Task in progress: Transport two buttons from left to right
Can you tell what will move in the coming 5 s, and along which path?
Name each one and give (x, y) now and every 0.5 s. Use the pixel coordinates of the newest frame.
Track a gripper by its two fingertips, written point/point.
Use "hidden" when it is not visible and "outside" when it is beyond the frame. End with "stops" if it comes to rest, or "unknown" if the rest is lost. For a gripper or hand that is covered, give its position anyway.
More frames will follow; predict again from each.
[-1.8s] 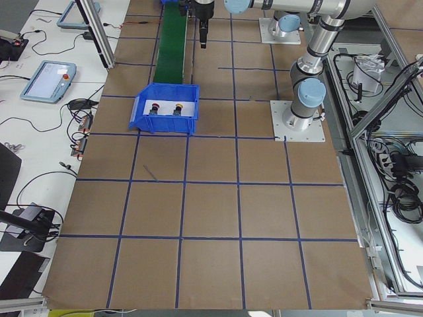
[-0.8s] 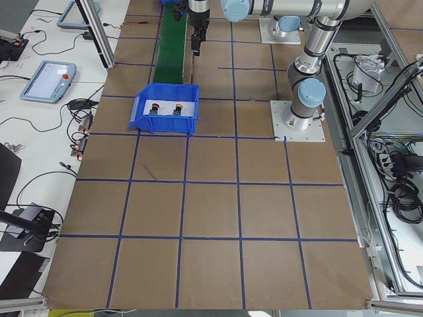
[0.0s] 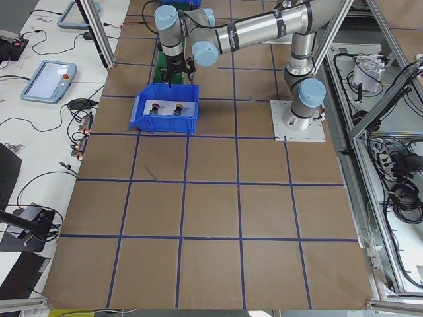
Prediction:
yellow push button: (178, 110) (178, 110) (178, 110) (177, 110) (177, 110) (173, 99) (170, 85) (166, 71) (168, 66) (171, 64) hidden
robot's left gripper: (169, 88)/(187, 83) (160, 101)/(178, 102) (164, 111)/(181, 111) (169, 115)/(185, 115) (170, 116)/(183, 116) (168, 110)/(176, 110) (168, 90)/(176, 90) (163, 73)/(171, 73) (164, 68)/(171, 68) (167, 67)/(174, 67) (169, 68)/(179, 67)

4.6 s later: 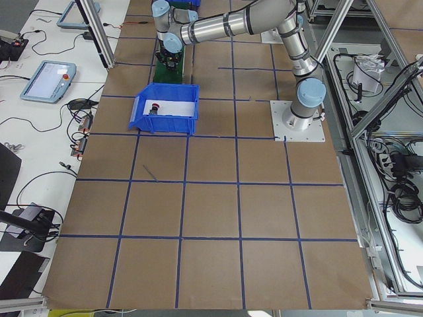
red push button: (154, 110) (154, 110) (154, 110) (154, 110) (154, 110) (154, 110) (154, 110) (154, 109) (155, 105) (163, 88) (167, 78)
yellow push button: (171, 63) hidden hidden hidden hidden hidden (174, 54) (174, 52) (174, 52) hidden hidden
robot's left gripper: (168, 68)/(175, 68) (168, 65)/(182, 64) (158, 75)/(176, 72) (149, 95)/(167, 94) (145, 105)/(162, 106) (145, 107)/(161, 108) (147, 108)/(162, 109) (148, 110)/(163, 111) (152, 109)/(158, 109) (158, 89)/(165, 89) (166, 69)/(173, 69)

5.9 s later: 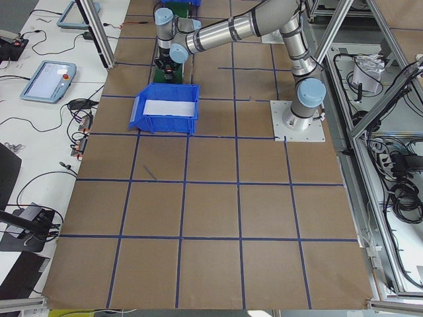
red push button: (169, 73) (169, 72) (169, 71) (169, 69) (170, 68) (170, 67) (170, 65) (170, 63) (171, 62) (171, 60) (171, 58)
yellow push button: hidden hidden (175, 44) (175, 42) (175, 40) (175, 39) (175, 38) (175, 36) (175, 35) stops
robot's left gripper: (167, 75)/(172, 75) (162, 69)/(178, 70) (180, 53)/(198, 52) (204, 53)/(218, 45) (201, 49)/(206, 37) (198, 48)/(200, 36) stops
robot's right gripper: outside outside outside outside outside outside outside (197, 2)/outside (190, 8)/(178, 4) (185, 13)/(171, 10) (185, 21)/(170, 19)

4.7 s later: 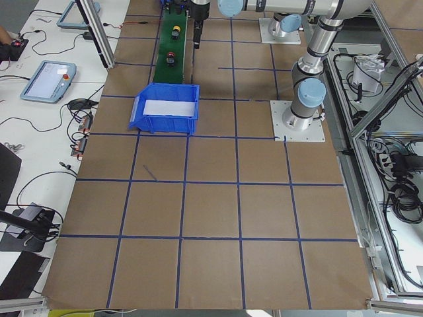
red push button: (171, 59) (171, 57) (171, 56) (171, 54) (171, 52) (172, 51) (172, 49) (172, 48) (172, 46) stops
yellow push button: (176, 32) (176, 31) (176, 30) (176, 29) (176, 27) (175, 25) (171, 9) hidden hidden hidden hidden
robot's right gripper: (185, 16)/(171, 14) (183, 24)/(169, 23) (182, 28)/(168, 27) (182, 30)/(169, 29) (182, 31)/(170, 30) (179, 31)/(172, 30) (176, 20)/(170, 19) outside outside outside outside

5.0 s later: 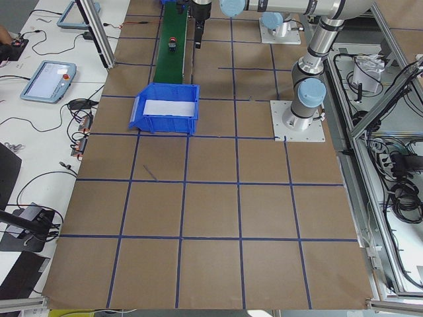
red push button: (172, 44) (172, 42) (172, 41) (173, 39) (173, 38) (173, 37) (173, 35) (173, 34) (174, 32) stops
robot's right gripper: outside outside outside (180, 16)/(166, 15) (179, 26)/(165, 24) (179, 31)/(165, 30) stops

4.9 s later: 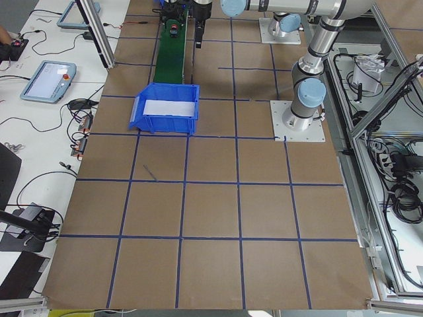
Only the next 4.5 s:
red push button: (174, 30) (174, 29) (174, 28) (174, 27) (174, 26) (173, 20) (172, 13) (171, 6) hidden hidden
robot's right gripper: (180, 30)/(167, 29) (180, 30)/(167, 29) (181, 31)/(167, 30) (181, 31)/(167, 30) (181, 31)/(168, 30) (179, 30)/(172, 30) (179, 29)/(173, 28) (175, 13)/(169, 12) outside outside

